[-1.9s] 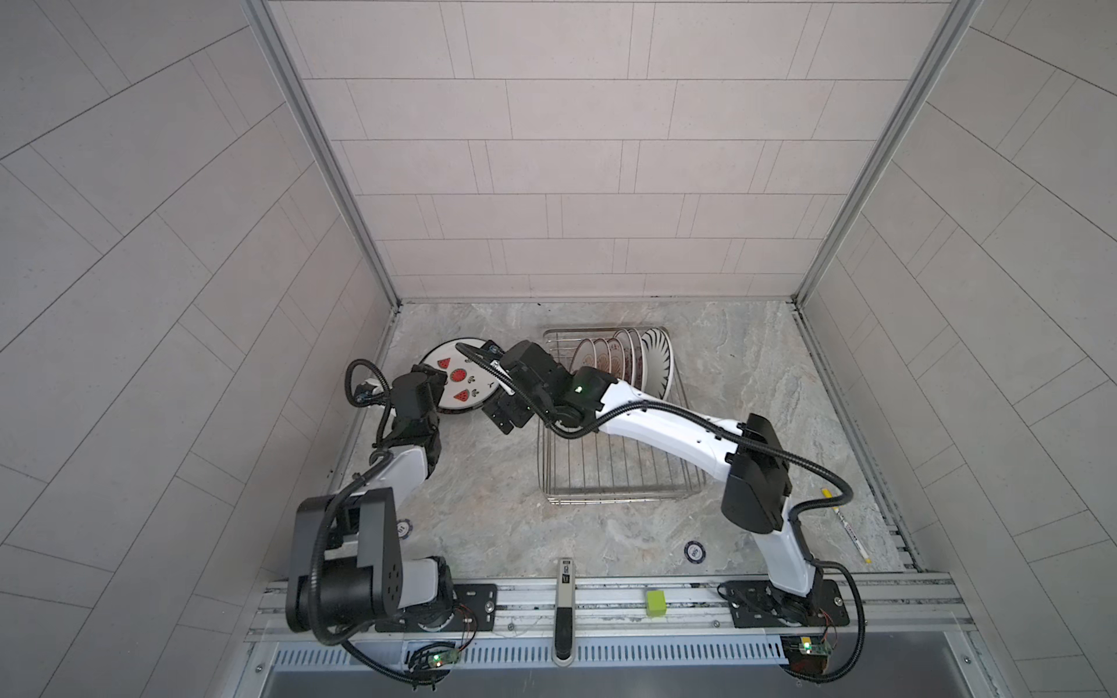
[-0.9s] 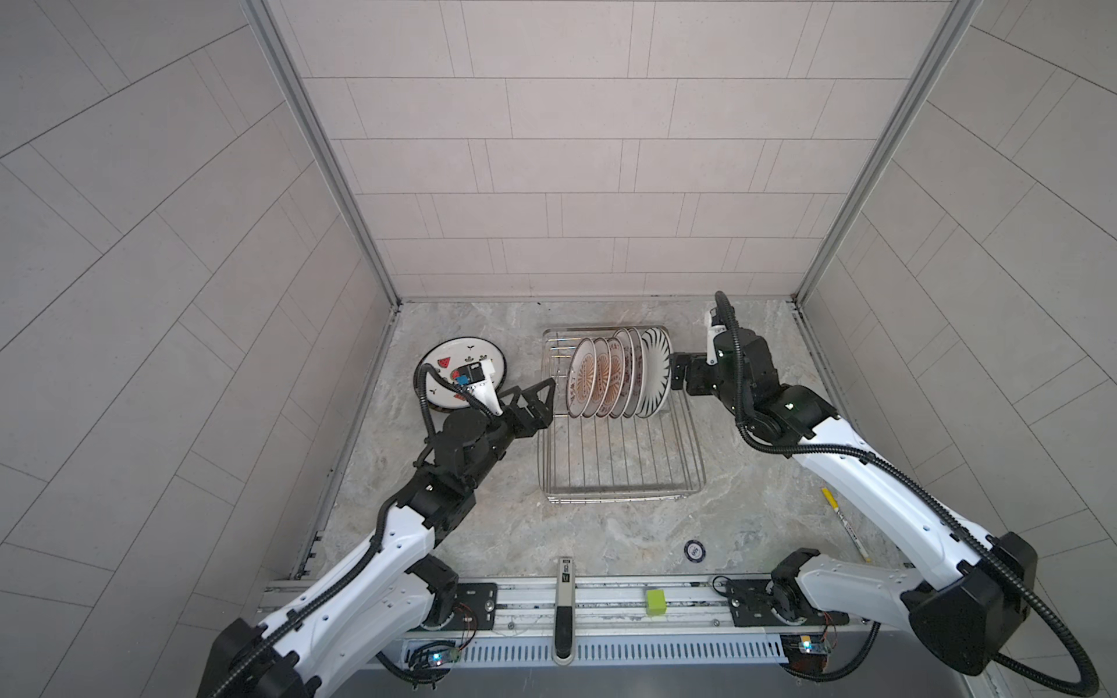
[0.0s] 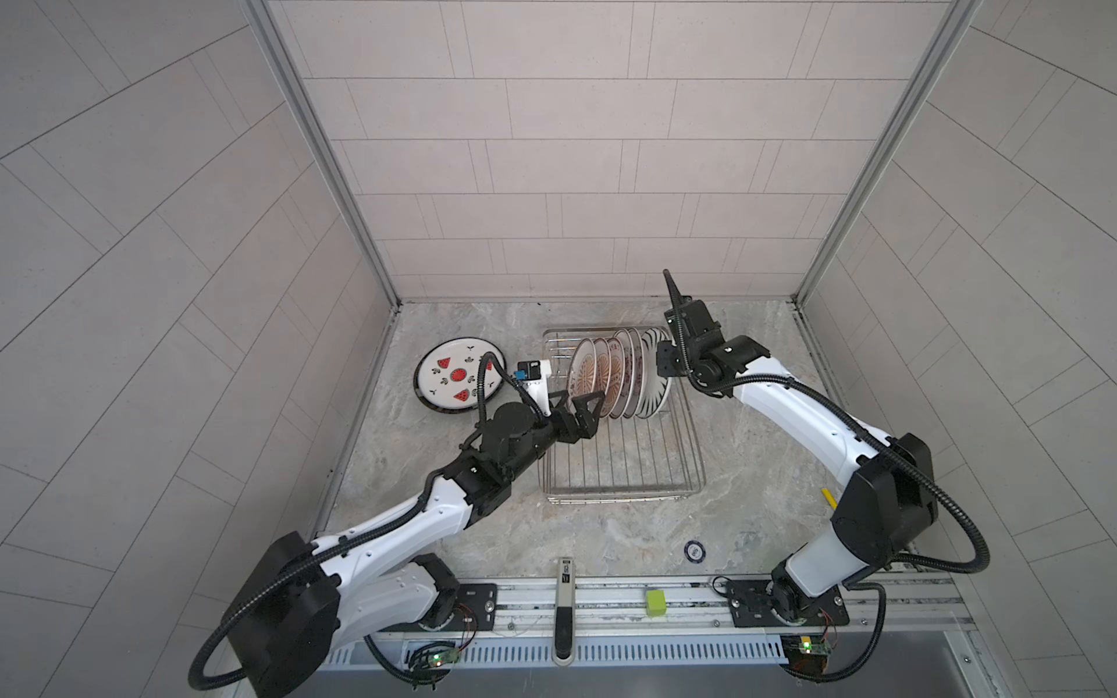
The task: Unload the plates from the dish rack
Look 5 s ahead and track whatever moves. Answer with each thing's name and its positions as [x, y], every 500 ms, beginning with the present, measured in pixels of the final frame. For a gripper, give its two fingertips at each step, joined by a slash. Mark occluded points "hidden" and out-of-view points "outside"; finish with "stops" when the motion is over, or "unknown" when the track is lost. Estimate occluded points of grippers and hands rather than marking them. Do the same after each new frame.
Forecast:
white plate with dark blue radial stripes: [656, 372] [656, 372] [656, 372] [656, 372] [665, 370] [680, 368] [693, 369] [703, 381] [698, 385] [685, 388] [645, 403]
left gripper: [604, 393]/[595, 414] [607, 394]/[599, 414] [604, 394]/[596, 415] [601, 395]/[594, 415] [600, 396]/[592, 416] [598, 396]/[591, 416] [595, 397]/[588, 418] [583, 402]/[578, 425] [595, 406]/[586, 427] [607, 397]/[595, 418] [604, 393]/[594, 414]
right gripper: [658, 344]/[660, 375] [648, 346]/[651, 375] [648, 350]/[653, 375] [651, 358]/[657, 373] [664, 362]/[668, 373] [682, 364]/[686, 374] [703, 366]/[706, 376] [735, 372]/[739, 381] [739, 378]/[744, 385] [728, 384]/[732, 391] [687, 393]/[690, 400]

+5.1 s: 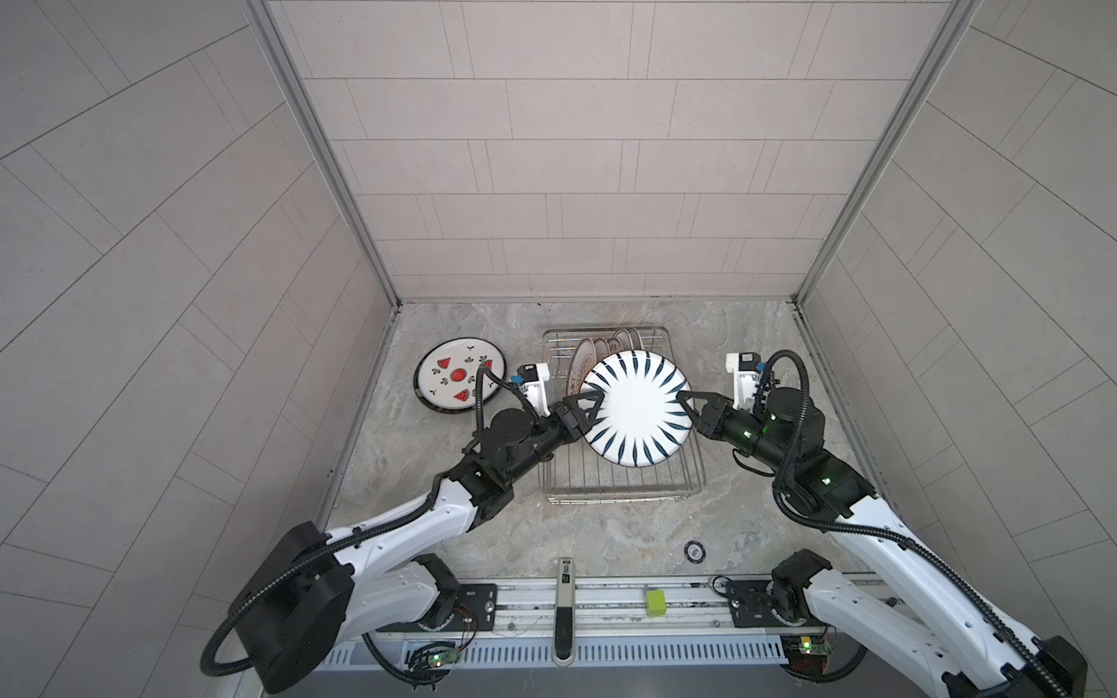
white plate with dark blue radial stripes: [635, 407] [628, 398] [621, 391] [615, 394] [599, 396] [577, 388] [541, 377] [489, 380] [463, 382] stops
left gripper: [602, 393]/[593, 414] [595, 398]/[588, 414] [588, 394]/[583, 405] [582, 396]/[577, 404] [567, 398]/[564, 407] [547, 393]/[544, 402] [511, 387]/[508, 396] [464, 398]/[463, 405] [440, 403]/[440, 410] [442, 404]/[442, 409] [443, 396]/[445, 401]
right gripper: [677, 394]/[681, 401] [670, 379]/[674, 386] [663, 368]/[667, 375] [651, 375]/[660, 388] [639, 379]/[653, 400] [622, 388]/[639, 414] [616, 398]/[635, 429] [558, 412]/[583, 445] [506, 408]/[525, 436] [487, 397]/[505, 424] [485, 385]/[501, 411]

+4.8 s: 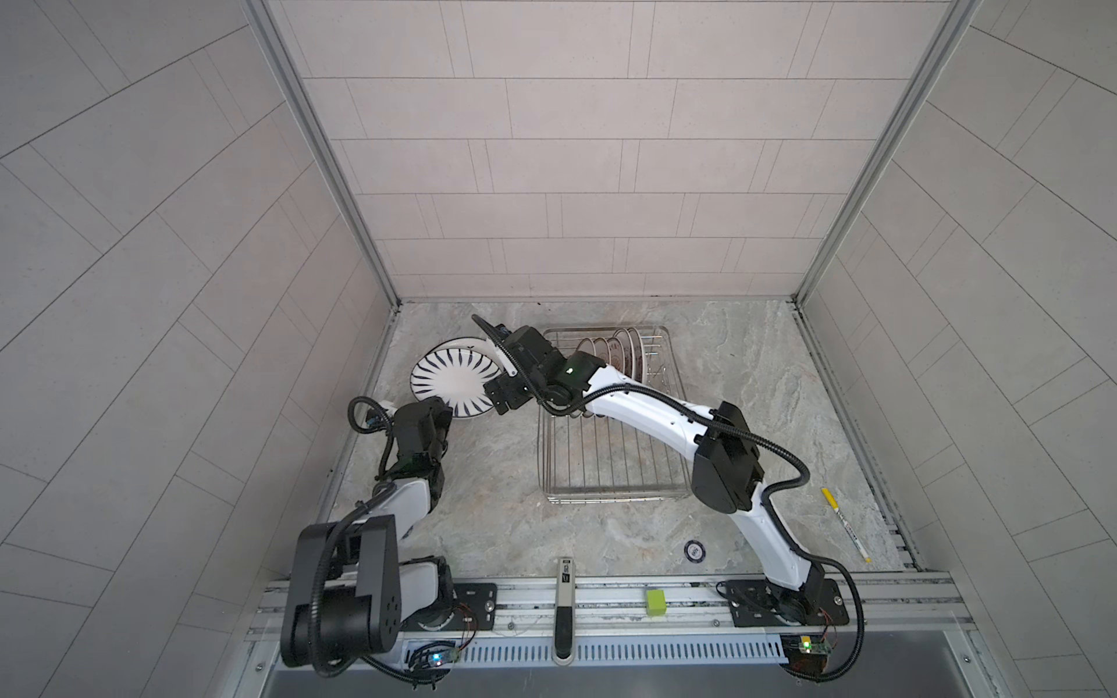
left gripper: [442, 400]/[443, 405] [444, 391]/[446, 397] [443, 388]/[445, 393] [443, 387]/[444, 393] [445, 383]/[448, 391] [444, 377]/[449, 388] [438, 379]/[446, 390] [426, 374]/[436, 386] [437, 374]/[444, 390] [468, 378]/[468, 398] [553, 386]/[547, 408]
right gripper: [485, 387]/[501, 414] [485, 382]/[501, 408] [485, 383]/[501, 409] [485, 386]/[500, 412] [482, 389]/[498, 415] [479, 386]/[495, 413] [478, 389]/[495, 416] [482, 397]/[502, 425] [532, 405]/[550, 435] [600, 404]/[614, 438] [669, 376]/[673, 411]

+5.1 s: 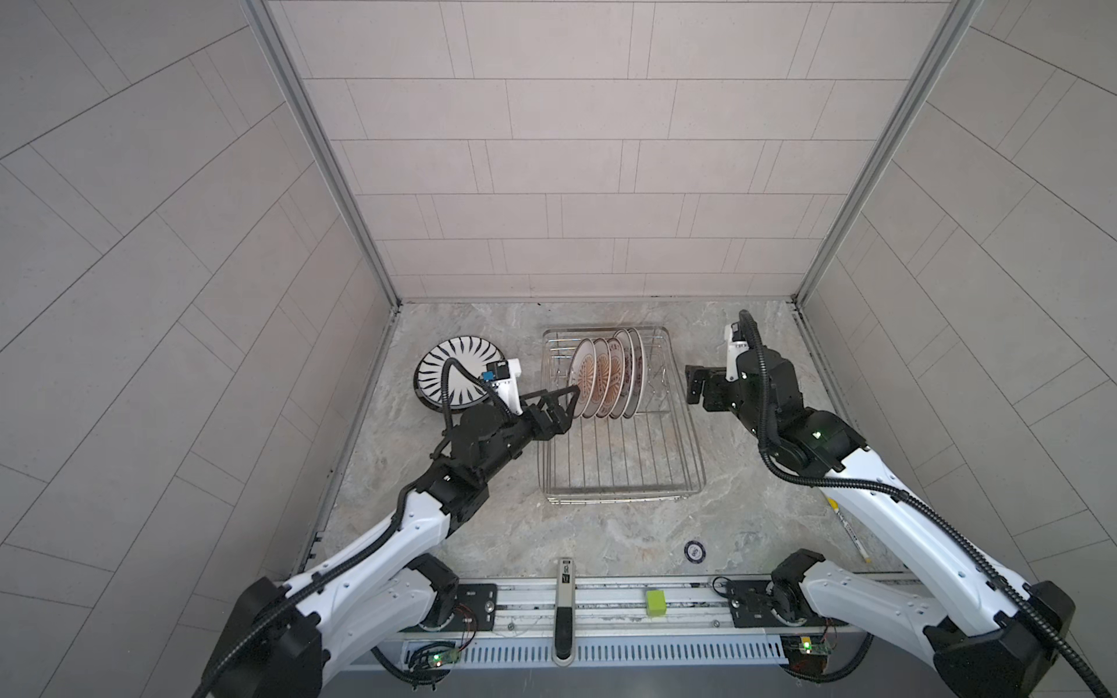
white plate with red characters: [635, 372] [635, 372] [635, 372] [635, 372] [635, 372] [635, 372] [635, 371] [630, 367] [628, 356] [651, 351] [673, 359]
left gripper: [576, 387]/[569, 410] [614, 389]/[606, 410] [611, 384]/[602, 406] [606, 384]/[598, 407] [600, 387]/[595, 408] [593, 388]/[588, 410] [585, 389]/[583, 412] [583, 388]/[583, 412] [580, 387]/[579, 412] [574, 389]/[574, 413] [575, 398]/[570, 422]
right gripper: [686, 368]/[688, 403] [677, 361]/[681, 394] [636, 352]/[642, 384] [615, 350]/[624, 380] [613, 354]/[625, 378] [616, 358]/[628, 373] [621, 357]/[628, 366] [620, 354]/[627, 363] [625, 345]/[632, 355] [660, 346]/[666, 357] [705, 344]/[707, 355]

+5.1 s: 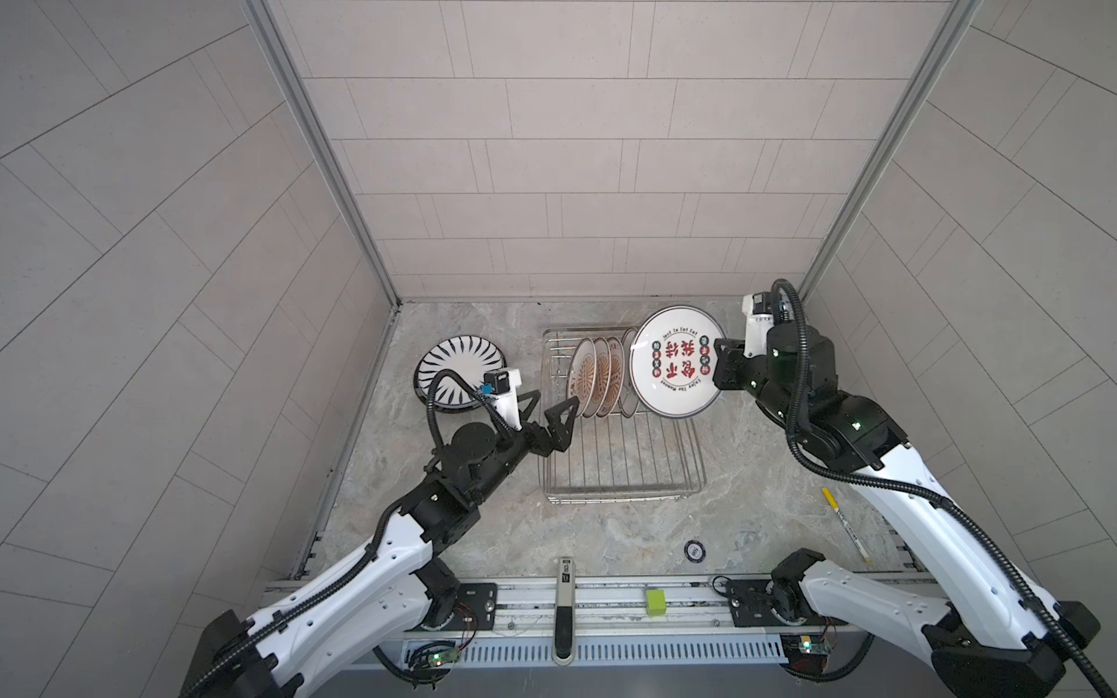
white plate with red characters: [677, 361] [636, 386] [625, 392] [621, 387] [616, 384] [604, 384] [546, 375] [499, 386] [478, 408] [476, 430] [482, 444]
left gripper: [576, 400]/[569, 424] [591, 402]/[582, 424] [584, 398]/[577, 415] [585, 395]/[580, 405] [578, 391]/[574, 400] [565, 393]/[562, 401] [511, 393]/[510, 401] [470, 411]/[470, 418] [454, 434]/[454, 441] [452, 451]/[454, 457] [456, 456]/[458, 461]
right gripper: [714, 344]/[716, 354] [673, 363]/[677, 372] [664, 371]/[667, 380] [657, 368]/[662, 378] [644, 370]/[653, 384] [630, 379]/[648, 407] [623, 391]/[644, 426] [560, 405]/[583, 438] [510, 422]/[532, 451] [486, 428]/[507, 455] [481, 432]/[502, 459]

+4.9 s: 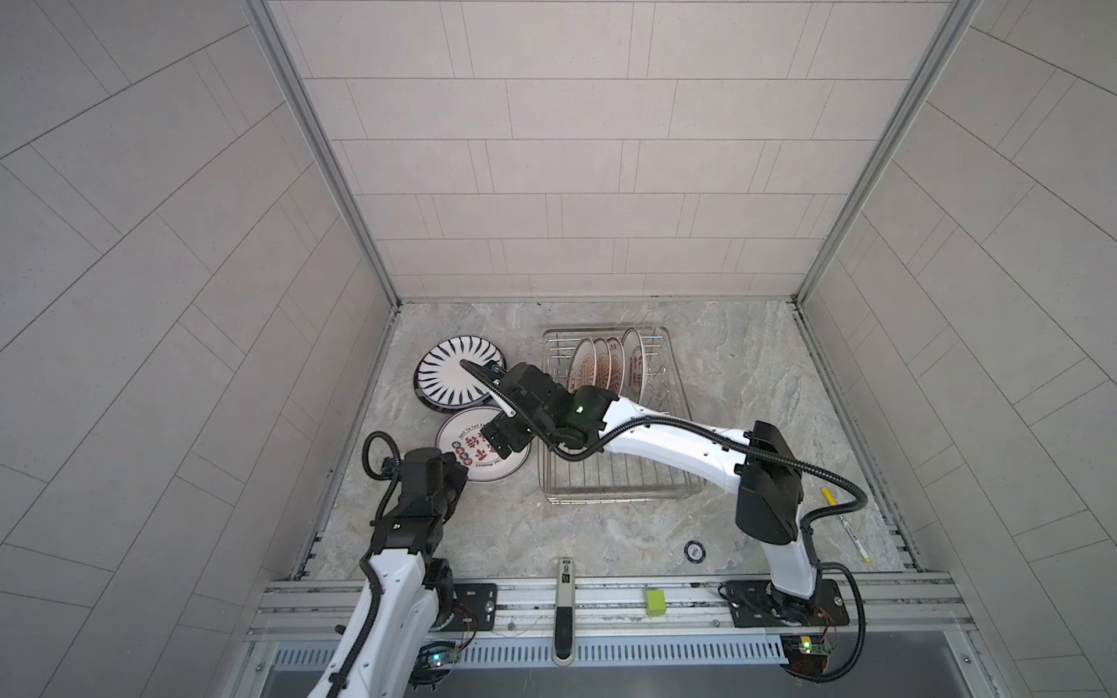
left gripper: [456, 455]/[457, 461] [457, 457]/[459, 462] [454, 454]/[459, 464] [444, 448]/[453, 460] [435, 442]/[447, 455] [444, 425]/[452, 441] [501, 407]/[501, 426] [560, 398]/[553, 419] [570, 397]/[563, 418] stops
right gripper: [482, 431]/[503, 457] [480, 438]/[501, 464] [478, 438]/[501, 464] [484, 436]/[507, 463] [490, 434]/[514, 461] [528, 421]/[547, 451] [597, 387]/[606, 419] [651, 356]/[653, 389] [631, 355]/[639, 382] [617, 356]/[629, 376] [621, 361]/[630, 372]

